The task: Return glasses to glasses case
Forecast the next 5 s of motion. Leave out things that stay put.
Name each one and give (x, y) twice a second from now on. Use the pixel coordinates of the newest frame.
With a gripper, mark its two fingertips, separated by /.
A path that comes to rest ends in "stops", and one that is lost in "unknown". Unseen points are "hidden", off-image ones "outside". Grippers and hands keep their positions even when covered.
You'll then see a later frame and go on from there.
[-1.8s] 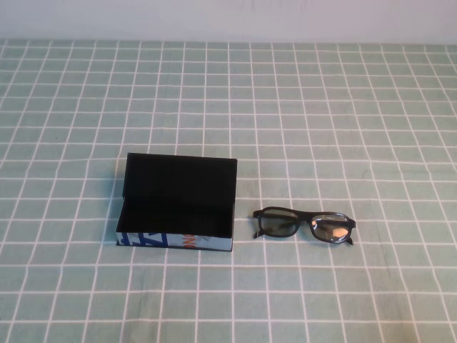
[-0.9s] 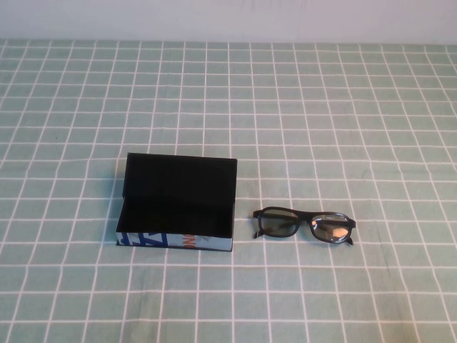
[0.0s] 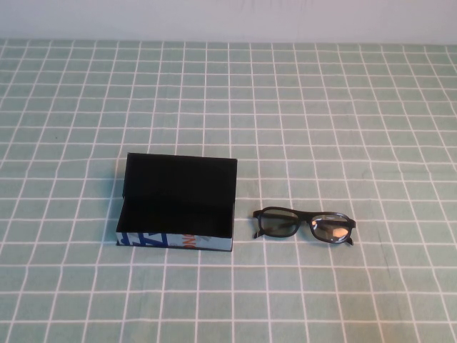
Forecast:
black-framed glasses: (304, 225) (304, 225) (304, 225) (304, 225) (304, 225) (304, 225) (304, 225) (304, 225) (304, 225) (306, 226) (287, 195)
robot's left gripper: outside outside outside outside outside (51, 193)/(52, 193) (86, 209)/(86, 209) (82, 203)/(82, 203) (89, 210)/(89, 210) stops
robot's right gripper: outside outside outside outside outside (384, 182)/(384, 182) (333, 201)/(333, 201) (303, 212)/(308, 196) (305, 226)/(308, 210) (306, 224)/(307, 220) (307, 222)/(307, 221)

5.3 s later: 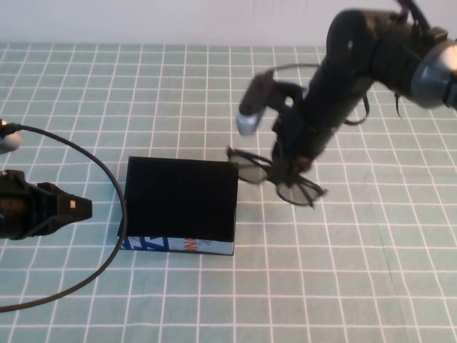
black-framed glasses: (275, 177) (184, 186) (179, 217) (180, 227) (181, 229) (181, 229) (181, 229) (180, 228) (179, 226) hidden hidden
black and blue glasses case: (178, 202) (178, 202) (178, 202) (178, 202) (178, 202) (178, 202) (179, 208) (177, 214) (175, 221) stops
robot's left gripper: (88, 209)/(88, 209) (86, 207)/(86, 207) (86, 207)/(86, 207) (88, 210)/(88, 210) (128, 246)/(128, 246) (143, 259)/(144, 259) (150, 270)/(150, 270) (150, 270)/(151, 270) (150, 270)/(151, 270) (150, 270)/(151, 270) (192, 243)/(192, 243)
robot's right gripper: (275, 176)/(275, 175) (187, 178)/(188, 177) (182, 210)/(182, 209) (182, 210)/(183, 202) (205, 107)/(205, 107) (234, 143)/(234, 143) (218, 158)/(218, 158) (201, 160)/(201, 160) (164, 187)/(164, 187) (165, 201)/(165, 201) (154, 137)/(154, 137)

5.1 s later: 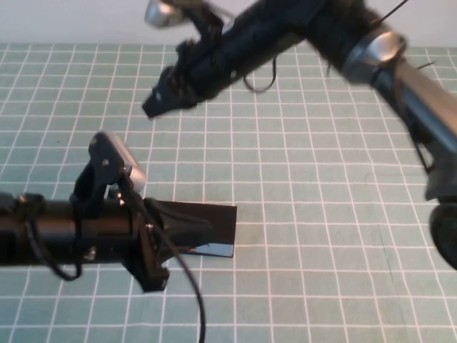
robot's left gripper: (206, 232)/(206, 232) (68, 208)/(68, 208) outside outside outside outside outside outside outside stops
robot's right gripper: (152, 107)/(152, 107) outside outside outside outside outside stops

